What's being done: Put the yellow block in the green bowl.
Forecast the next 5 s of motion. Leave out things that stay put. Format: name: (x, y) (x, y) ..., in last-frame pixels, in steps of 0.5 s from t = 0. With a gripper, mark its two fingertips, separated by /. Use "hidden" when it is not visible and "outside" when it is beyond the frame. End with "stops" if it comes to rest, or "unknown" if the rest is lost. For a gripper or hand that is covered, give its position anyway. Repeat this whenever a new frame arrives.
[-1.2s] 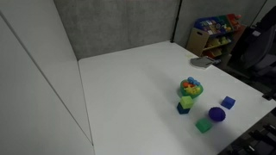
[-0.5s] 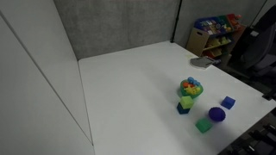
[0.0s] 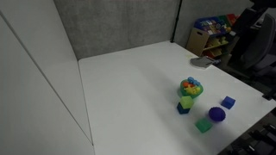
yellow-green block: (186, 102) (186, 102) (186, 102) (186, 102) (186, 102) (186, 102) (186, 102) (187, 102) (187, 102) (187, 103) (189, 94)
gripper: (238, 37)/(228, 42) (222, 52)/(210, 57) (209, 66)/(196, 70) (198, 79)/(186, 83) (193, 91)/(181, 95) (191, 99)/(179, 103) (192, 99)/(179, 102) (194, 96)/(181, 100) (197, 97)/(184, 102) (194, 100)/(185, 104) (194, 93)/(187, 96)

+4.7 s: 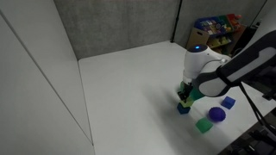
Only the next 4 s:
yellow-green block: (187, 101) (191, 89) (197, 81) (195, 82) stops
gripper: (193, 99)/(185, 102) (197, 86)/(190, 88) (203, 80)/(195, 82) (200, 81)/(193, 83) (203, 79)/(190, 83) (203, 79)/(189, 82) (202, 76)/(188, 79) (218, 72)/(204, 77) (245, 59)/(229, 65)

